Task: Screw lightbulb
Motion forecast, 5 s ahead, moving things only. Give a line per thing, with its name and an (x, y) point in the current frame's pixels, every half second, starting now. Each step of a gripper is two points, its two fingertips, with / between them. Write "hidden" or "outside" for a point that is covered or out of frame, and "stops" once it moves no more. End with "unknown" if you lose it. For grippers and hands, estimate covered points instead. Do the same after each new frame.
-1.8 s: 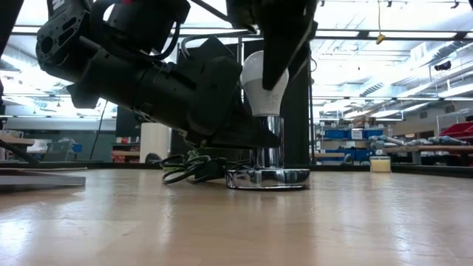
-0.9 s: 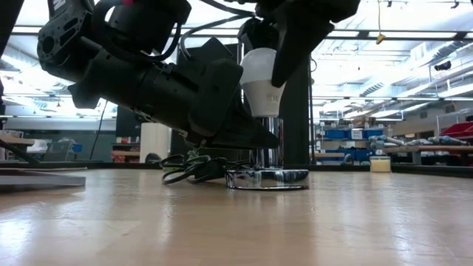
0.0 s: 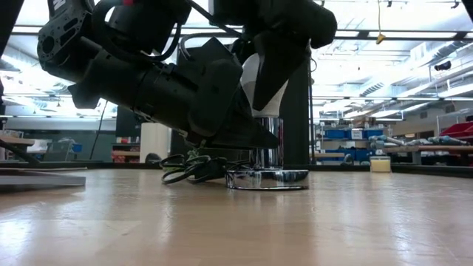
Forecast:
white light bulb: (265, 87) (267, 87) (266, 87) (264, 87) (264, 87) (262, 86) (263, 86) (263, 82) (258, 82) stops
robot's right gripper: (257, 109)/(243, 108) (260, 108)/(254, 112) (250, 111)/(262, 117) (249, 113)/(264, 119) (266, 105)/(272, 114) (270, 76)/(263, 89) (279, 80)/(251, 84) (288, 83)/(242, 80) (274, 78)/(236, 82) (261, 91)/(227, 92) (252, 88)/(228, 91)

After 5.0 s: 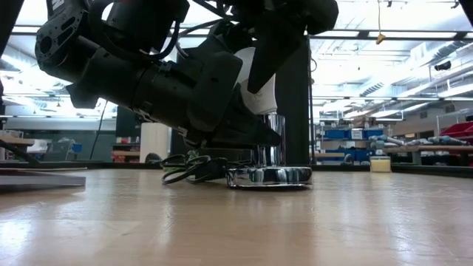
white light bulb: (256, 84) (262, 68) (256, 66) (263, 85) (268, 87) (270, 86) (270, 85) (270, 82) (263, 84) stops
robot's right gripper: (252, 88)/(228, 91) (259, 60)/(242, 70) (245, 64)/(236, 72) (255, 97)/(244, 101) (269, 99)/(249, 96) (264, 92)/(249, 96) (260, 105)/(258, 110) (251, 102)/(268, 110) (241, 108)/(262, 116) (248, 93)/(264, 102) (267, 88)/(273, 100)

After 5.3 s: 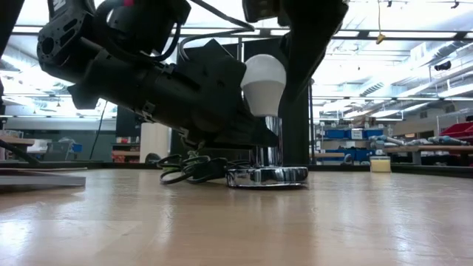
white light bulb: (264, 89) (265, 89) (266, 88) (268, 81) (270, 74) (272, 72) (270, 73) stops
robot's right gripper: (293, 87)/(290, 101) (353, 74)/(339, 92) (355, 117)/(347, 109) (324, 113)/(321, 117) (271, 94)/(272, 103) (301, 93)/(290, 106) (284, 93)/(282, 103) (317, 61)/(296, 94) (288, 98)/(281, 112) (358, 14)/(317, 73) (279, 81)/(274, 101)

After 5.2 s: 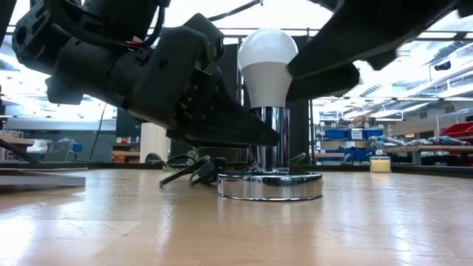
robot's right gripper: (293, 72)/(282, 99) (300, 96)/(294, 111) (327, 23)/(299, 79) (275, 77)/(272, 99) (326, 46)/(303, 85) (306, 67)/(283, 85) (322, 83)/(284, 90) (307, 81)/(259, 97) (289, 59)/(240, 77) (287, 72)/(246, 84) (274, 77)/(256, 89)

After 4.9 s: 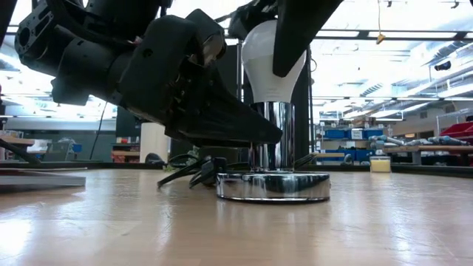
chrome lamp base: (273, 160) (274, 155) (276, 149) (277, 146) (272, 156) (272, 156) (273, 153) (272, 154) stops
robot's left gripper: (273, 143)/(277, 136) (273, 135)/(281, 125) (273, 133)/(282, 124) (274, 132)/(283, 122) (270, 142)/(278, 135) (270, 142)/(278, 134) (270, 140)/(279, 131) (271, 139)/(279, 130) (268, 142)/(277, 135) stops
robot's right gripper: (277, 75)/(253, 87) (253, 78)/(270, 93) (245, 72)/(265, 93) (267, 36)/(275, 65) (331, 31)/(323, 56) (411, 49)/(382, 48) (381, 138)/(374, 117) (345, 70)/(328, 94) (283, 79)/(274, 95) (269, 68)/(254, 87) (252, 59)/(231, 83)

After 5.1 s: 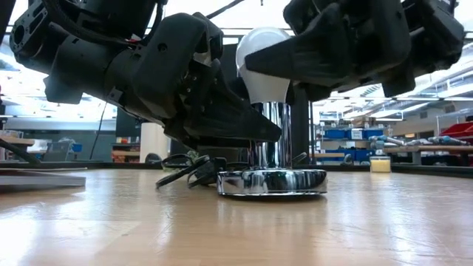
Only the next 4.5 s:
white light bulb: (266, 69) (269, 67) (265, 69) (260, 70) (256, 70) (257, 72) (260, 75) stops
chrome lamp base: (271, 157) (271, 157) (271, 154) (271, 150) (271, 147) (270, 153) (264, 156) stops
robot's left gripper: (270, 143)/(277, 135) (270, 144)/(277, 136) (268, 143)/(277, 133) (263, 138)/(275, 130) (266, 132)/(279, 124) (264, 137)/(277, 129) (260, 142)/(272, 136) stops
robot's right gripper: (245, 65)/(224, 88) (249, 64)/(225, 87) (234, 76)/(224, 91) (231, 85)/(237, 95) (221, 88)/(233, 96) (220, 92)/(230, 101) (270, 107)/(260, 109) (282, 85)/(266, 96) (284, 69)/(269, 90) (264, 75)/(248, 91)

